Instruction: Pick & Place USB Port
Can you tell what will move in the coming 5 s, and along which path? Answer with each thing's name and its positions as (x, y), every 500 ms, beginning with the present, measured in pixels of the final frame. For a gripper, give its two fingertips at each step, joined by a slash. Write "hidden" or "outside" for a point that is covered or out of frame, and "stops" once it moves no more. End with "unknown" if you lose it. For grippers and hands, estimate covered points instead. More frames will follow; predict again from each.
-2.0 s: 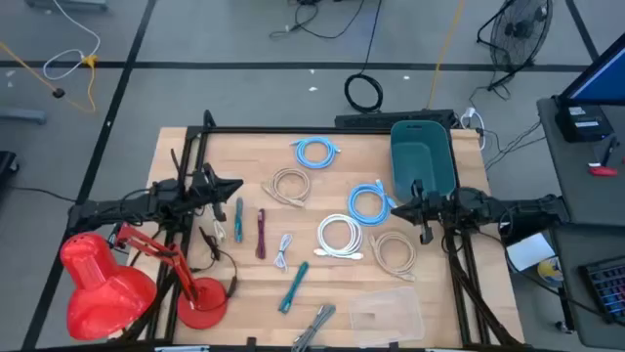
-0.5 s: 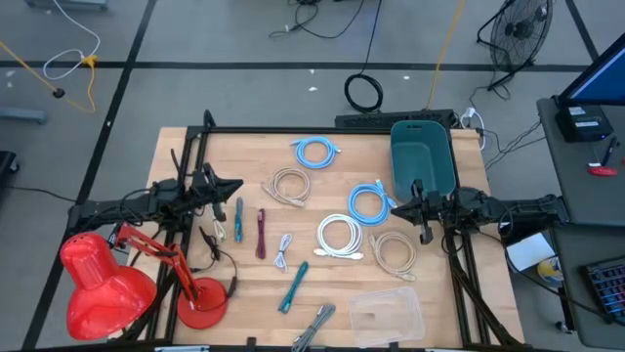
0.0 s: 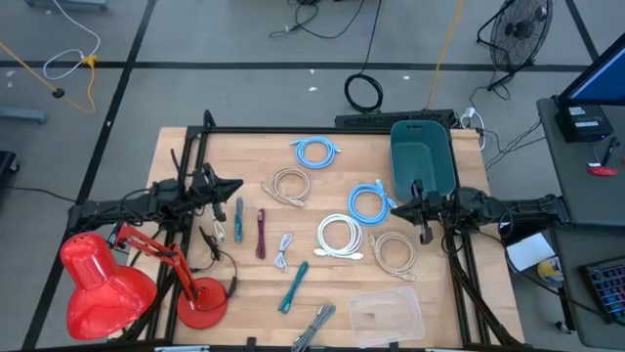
robot's left gripper: (244, 182)/(245, 183) (244, 182)/(245, 183) (244, 182)/(245, 183) (244, 182)/(245, 183) (195, 143)/(194, 144) (172, 138)/(170, 139) (154, 136)/(153, 137) (221, 154)/(221, 155) (225, 155)/(224, 156) (229, 160)/(228, 161) (231, 162)/(230, 163)
robot's right gripper: (390, 214)/(390, 214) (390, 214)/(390, 214) (390, 214)/(390, 214) (390, 214)/(390, 214) (407, 190)/(407, 190) (456, 156)/(456, 156) (459, 154)/(459, 154) (456, 165)/(456, 164) (382, 185)/(378, 175) (357, 194)/(361, 183) (357, 219)/(360, 208)

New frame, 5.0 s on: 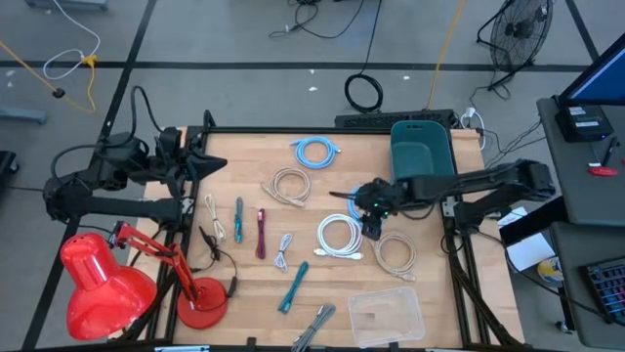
blue coiled cable: (370, 203) (370, 203) (370, 203) (370, 203) (370, 203) (372, 201) (358, 199) (339, 174) (372, 132) (388, 147) (404, 161)
robot's left gripper: (231, 162)/(230, 163) (231, 164)/(230, 164) (231, 166)/(230, 166) (231, 164)/(230, 164) (231, 164)/(230, 164) (231, 161)/(230, 162) (233, 160)/(232, 161) (239, 164)/(239, 164) (239, 171)/(238, 172) stops
robot's right gripper: (357, 219)/(360, 208) (354, 220)/(358, 209) (350, 211)/(356, 202) (349, 214)/(356, 206) (354, 217)/(361, 210) (358, 215)/(361, 211) (345, 216)/(345, 216) (312, 191)/(312, 191) (378, 140)/(379, 140) (413, 154)/(414, 154) (399, 168)/(400, 168)

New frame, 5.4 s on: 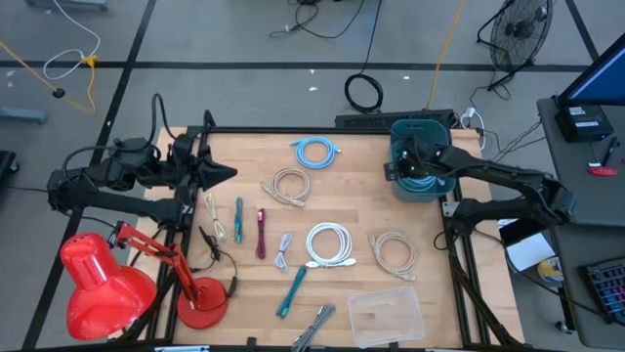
robot's left gripper: (239, 172)/(238, 173) (239, 171)/(239, 172) (239, 171)/(239, 172) (239, 171)/(239, 172) (239, 171)/(239, 172) (239, 171)/(239, 172) (239, 170)/(239, 171) (239, 166)/(239, 167) (239, 159)/(239, 160) (255, 165)/(255, 166) (264, 172)/(264, 173)
robot's right gripper: (399, 167)/(400, 167) (396, 171)/(396, 171) (398, 171)/(399, 171) (398, 170)/(398, 170) (396, 171)/(400, 170) (394, 167)/(401, 165) (392, 118)/(398, 118) (394, 95)/(395, 94) (375, 133)/(373, 130) (361, 189)/(356, 183) (348, 237)/(345, 230)

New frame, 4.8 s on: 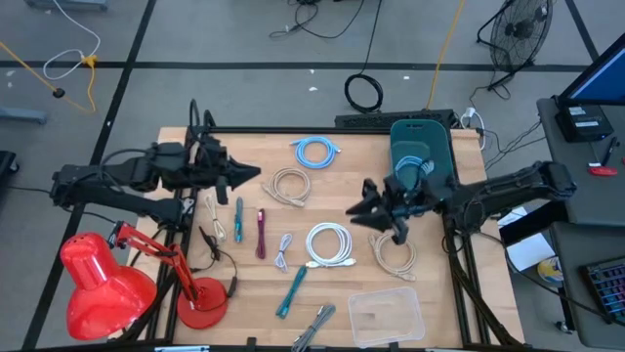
robot's left gripper: (262, 170)/(262, 171) (269, 195)/(268, 195) (288, 251)/(289, 252) (253, 228)/(254, 229) (211, 206)/(213, 206) (200, 209)/(207, 207) (197, 213)/(212, 209) (200, 216)/(212, 213) (221, 229)/(229, 221) (205, 226)/(214, 219) (210, 227)/(219, 219)
robot's right gripper: (350, 221)/(346, 214) (353, 251)/(350, 244) (380, 287)/(376, 281) (383, 288)/(378, 281) (380, 285)/(376, 278) (380, 283)/(375, 276) (378, 281)/(374, 274) (378, 281)/(374, 274) (379, 282)/(375, 275) (382, 286)/(377, 279) (381, 286)/(377, 279)

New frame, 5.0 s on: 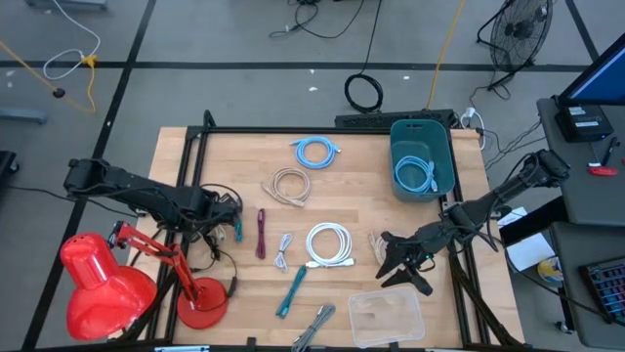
thin white bundled USB cable: (215, 218) (218, 214) (222, 208) (231, 195) (236, 172) (264, 155) (299, 181) (313, 192) (317, 189) (326, 194) (326, 193)
grey-blue bundled cable: (238, 220) (238, 220) (242, 219) (255, 217) stops
robot's left gripper: (210, 227)/(219, 219) (211, 223)/(216, 219) (218, 214)/(219, 213) (229, 204)/(229, 203) (237, 174)/(238, 173) (272, 165)/(272, 165) (302, 190)/(302, 191) (313, 204)/(313, 205) (319, 201)/(319, 201) (325, 201)/(325, 201) (325, 203)/(325, 203)
robot's right gripper: (381, 286)/(377, 279) (380, 285)/(376, 277) (380, 284)/(376, 277) (378, 283)/(375, 276) (367, 268)/(366, 261) (352, 214)/(351, 208) (333, 202)/(332, 195) (327, 188)/(327, 182) (328, 189)/(326, 183) (327, 192)/(326, 187) (327, 193)/(326, 189)

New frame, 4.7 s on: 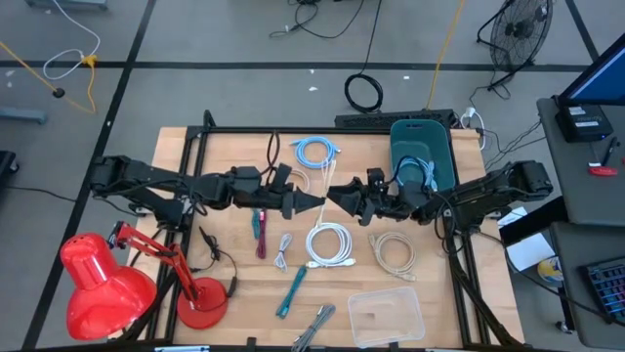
thin white bundled USB cable: (326, 193) (326, 194) (332, 195) (339, 197) (336, 197) (334, 197) (332, 196) (331, 196) (330, 197) (343, 233) (365, 282)
robot's left gripper: (325, 202)/(325, 202) (325, 203)/(325, 203) (325, 204)/(325, 204) (338, 210)/(338, 210) (334, 208)/(334, 208) (330, 205)/(330, 205) (328, 204)/(328, 204) (328, 204)/(328, 204) (321, 212)/(321, 215) (289, 185)/(289, 189) (288, 185)/(288, 190)
robot's right gripper: (327, 193)/(326, 189) (327, 193)/(326, 189) (327, 193)/(326, 189) (327, 194)/(326, 189) (327, 194)/(326, 190) (327, 196)/(326, 192) (327, 197)/(326, 194) (326, 195)/(326, 195) (326, 196)/(326, 195) (332, 234)/(331, 233) (364, 294)/(363, 294)

